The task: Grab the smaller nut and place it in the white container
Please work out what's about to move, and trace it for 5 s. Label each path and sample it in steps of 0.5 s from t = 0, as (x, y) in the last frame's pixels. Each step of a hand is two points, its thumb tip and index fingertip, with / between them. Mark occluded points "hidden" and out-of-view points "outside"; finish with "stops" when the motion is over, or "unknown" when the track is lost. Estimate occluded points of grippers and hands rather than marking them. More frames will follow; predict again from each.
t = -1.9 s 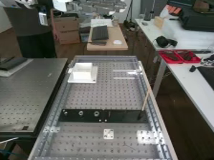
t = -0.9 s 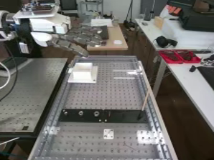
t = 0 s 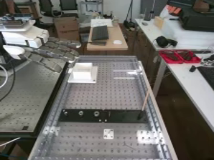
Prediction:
five-fingered robot hand: (51, 53)/(79, 45) (52, 71)/(76, 64) (52, 86)/(70, 79) (55, 93)/(69, 88) (57, 100)/(68, 96) (60, 106)/(68, 104) (62, 109)/(68, 108) (63, 111)/(68, 110) (63, 113)/(68, 112) stops

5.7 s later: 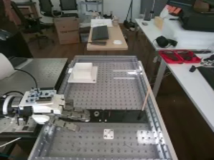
five-fingered robot hand: (64, 114)/(68, 113) (64, 114)/(68, 113) (64, 114)/(68, 113) (64, 114)/(68, 113) (64, 114)/(67, 113) (64, 114)/(67, 113) (64, 114)/(67, 113) (64, 113)/(68, 113) (65, 109)/(69, 108) (68, 97)/(72, 96) (72, 82)/(76, 82)

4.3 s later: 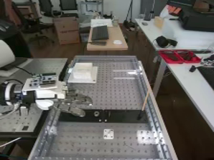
five-fingered robot hand: (67, 103)/(70, 102) (71, 88)/(74, 87) (75, 74)/(79, 74) (78, 66)/(82, 65) (80, 63)/(83, 63) (74, 65)/(85, 62) (71, 67)/(90, 57) (76, 56)/(97, 45) (83, 41)/(103, 31) (83, 41)/(104, 33) (84, 42)/(105, 34)

